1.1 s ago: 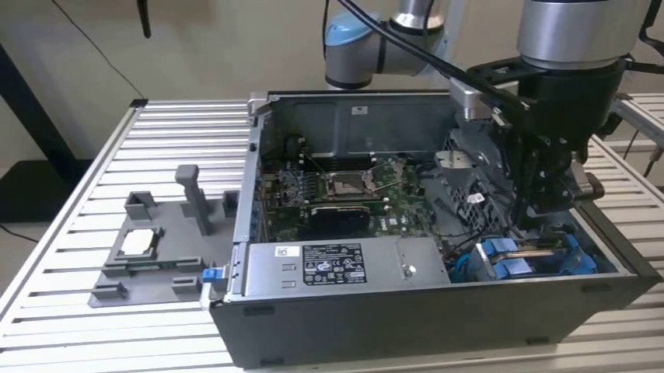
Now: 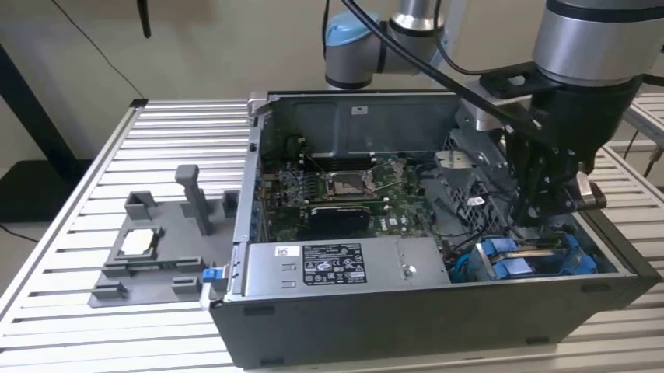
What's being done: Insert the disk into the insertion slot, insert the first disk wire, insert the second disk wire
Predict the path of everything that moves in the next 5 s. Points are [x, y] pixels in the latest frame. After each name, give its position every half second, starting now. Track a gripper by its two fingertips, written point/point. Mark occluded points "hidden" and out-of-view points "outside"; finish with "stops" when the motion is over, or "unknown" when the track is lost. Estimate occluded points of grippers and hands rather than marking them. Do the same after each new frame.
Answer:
gripper: [523, 219]/[525, 223] [531, 224]/[534, 228] [532, 226]/[534, 229] [527, 226]/[530, 230] [522, 226]/[524, 230] [521, 225]/[524, 229] [525, 227]/[527, 231] [526, 231]/[529, 235] stops

